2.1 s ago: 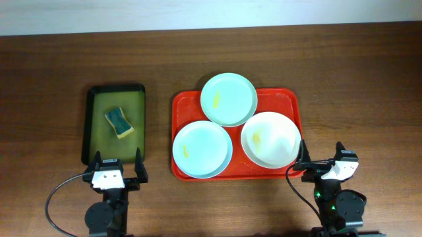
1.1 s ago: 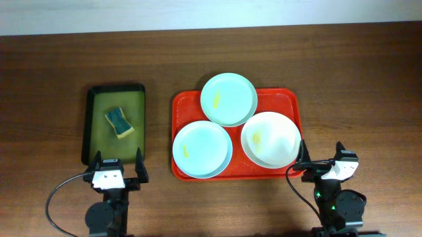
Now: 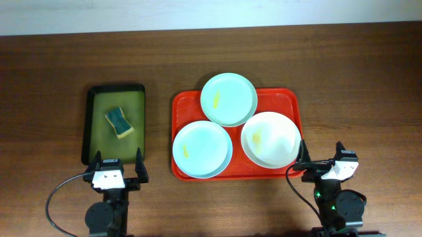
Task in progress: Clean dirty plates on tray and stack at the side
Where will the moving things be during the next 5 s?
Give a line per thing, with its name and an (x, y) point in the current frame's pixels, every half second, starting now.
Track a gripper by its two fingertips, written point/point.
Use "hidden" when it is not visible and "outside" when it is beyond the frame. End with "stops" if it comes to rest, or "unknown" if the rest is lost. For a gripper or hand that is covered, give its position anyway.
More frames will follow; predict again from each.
green and yellow sponge: (119, 122) (119, 122) (119, 122) (119, 122) (119, 122) (118, 123) (117, 125) (110, 118) (114, 126) (117, 119) (143, 102)
robot's left gripper: (101, 152)/(137, 148) (133, 152)/(172, 176) (104, 122)/(145, 132) (104, 101)/(137, 101) (102, 128)/(127, 113) (107, 120)/(127, 110) (114, 123)/(116, 121) (109, 115)/(109, 115) (111, 122)/(111, 122) (115, 119)/(115, 118) (146, 96)/(146, 96)

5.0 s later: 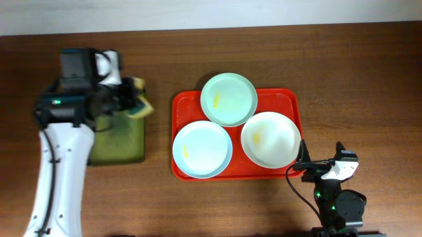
green and yellow sponge: (137, 98) (207, 148) stops
robot's left gripper: (137, 92)/(137, 92) (215, 149)/(215, 149) (205, 141)/(205, 141) (184, 137)/(214, 133) (160, 136)/(192, 127) (158, 137)/(190, 128) (157, 139)/(190, 130) (157, 139)/(190, 130) (158, 139)/(189, 130) (158, 140)/(188, 132) (175, 140)/(203, 136)
robot's right gripper: (303, 141)/(337, 143) (303, 141)/(337, 143) (303, 141)/(337, 143) (303, 141)/(337, 143) (286, 146)/(309, 136) (306, 134)/(340, 126) (268, 120)/(278, 119) (228, 133)/(242, 131) (222, 136)/(233, 134) (225, 143)/(233, 141) (229, 144)/(231, 144)

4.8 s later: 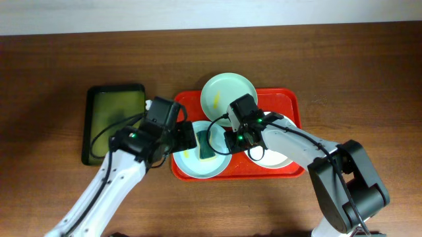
green and yellow sponge: (206, 145) (206, 145) (206, 145) (205, 146) (201, 147) (201, 146) (202, 145) (185, 146) (171, 133) (132, 137) (123, 139)
light blue plate: (202, 149) (202, 149) (202, 149) (202, 149) (202, 149) (202, 149) (202, 149) (203, 148) (206, 146) (221, 120) (220, 105)
robot's left gripper: (162, 141)/(191, 134) (186, 142)/(210, 139) (193, 142)/(206, 141) (198, 144)/(209, 142) (201, 144)/(201, 144) (176, 147)/(176, 147) (199, 142)/(199, 142) (177, 143)/(177, 143) (167, 127)/(167, 127) (126, 132)/(126, 132) (115, 135)/(115, 135)
robot's right gripper: (229, 145)/(231, 144) (229, 144)/(231, 144) (229, 144)/(231, 143) (229, 144)/(231, 143) (229, 144)/(231, 143) (229, 144)/(231, 143) (229, 144)/(231, 143) (230, 143)/(230, 143) (233, 132)/(233, 132) (242, 99)/(242, 99) (223, 86)/(223, 85)

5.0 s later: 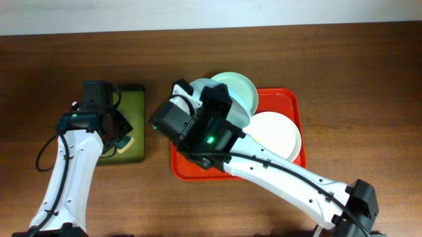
green and yellow sponge: (123, 139) (123, 139) (123, 139) (123, 139) (123, 138) (124, 137) (130, 132) (134, 131) (136, 130) stops
light blue plate: (220, 105) (237, 96) (254, 86) (313, 73) (338, 74) (334, 87) (332, 91) stops
pale green plate: (229, 99) (229, 99) (229, 99) (229, 99) (229, 99) (229, 99) (229, 99) (229, 99) (229, 100) (226, 105) (220, 115)
robot's left gripper: (115, 135)/(115, 135) (115, 135)/(115, 135) (115, 135)/(115, 135) (115, 134)/(115, 134) (115, 134)/(115, 134) (117, 131)/(117, 131) (125, 126)/(125, 126) (132, 126)/(132, 126) stops
robot's right gripper: (223, 86)/(223, 85) (221, 91)/(221, 91) (287, 80)/(287, 80) (342, 82)/(342, 82) (367, 85)/(367, 85) (357, 95)/(363, 98) (320, 66)/(332, 71) (253, 100)/(266, 99) (253, 102)/(263, 100) (253, 99)/(257, 99) (242, 105)/(242, 105)

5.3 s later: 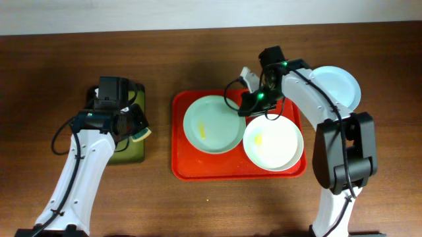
green and yellow sponge: (138, 128) (148, 125) (152, 125) (167, 128) (180, 133) (195, 135) (192, 135) (194, 136) (192, 140) (173, 134) (138, 130)
pale green plate: (214, 124) (207, 141) (202, 149) (203, 144) (201, 140) (201, 139) (201, 139) (201, 139) (201, 138) (201, 136) (213, 125)
robot's left gripper: (134, 123)/(134, 123) (147, 122)/(147, 122) (148, 122)/(148, 122) (166, 125)/(166, 125) (175, 127)/(175, 127) (197, 135)/(197, 135) (191, 135)/(191, 135) (184, 129)/(184, 129) (188, 144)/(188, 144) (173, 130)/(173, 130) (125, 121)/(125, 121)
robot's right gripper: (239, 115)/(239, 114) (228, 128)/(228, 128) (224, 133)/(224, 132) (224, 127)/(224, 127) (224, 127)/(224, 127) (224, 127)/(225, 127) (224, 127)/(225, 127) (225, 127)/(225, 127) (225, 128)/(225, 127) (225, 128)/(225, 127) (235, 104)/(235, 104)

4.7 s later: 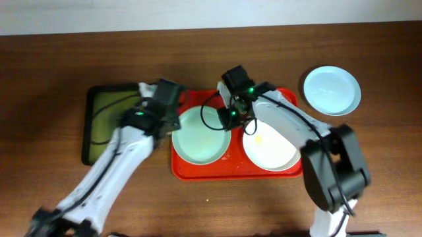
green and yellow sponge: (164, 128) (121, 130) (119, 131) (119, 131) (119, 131) (119, 131) (119, 131) (119, 130) (119, 130) (119, 130) (120, 125)
pale green plate: (201, 135) (222, 118) (223, 95) (231, 93) (231, 92) (226, 93) (267, 76) (323, 66) (334, 80) (332, 90) (332, 90)
robot's left gripper: (160, 119)/(160, 119) (114, 126)/(114, 126) (111, 127)/(111, 127) (111, 127)/(111, 127) (111, 127)/(111, 127) (111, 127)/(111, 127) (111, 127)/(111, 127) (111, 127)/(111, 127) (111, 126)/(111, 126) (111, 126)/(111, 126) (113, 121)/(113, 121)
robot's right gripper: (225, 121)/(225, 121) (236, 97)/(236, 97) (225, 80)/(225, 80) (229, 79)/(229, 79) (228, 76)/(228, 76) (230, 86)/(230, 86) (299, 68)/(299, 68) (355, 77)/(356, 77) (358, 94)/(358, 94) (365, 86)/(374, 93) (326, 90)/(337, 97)

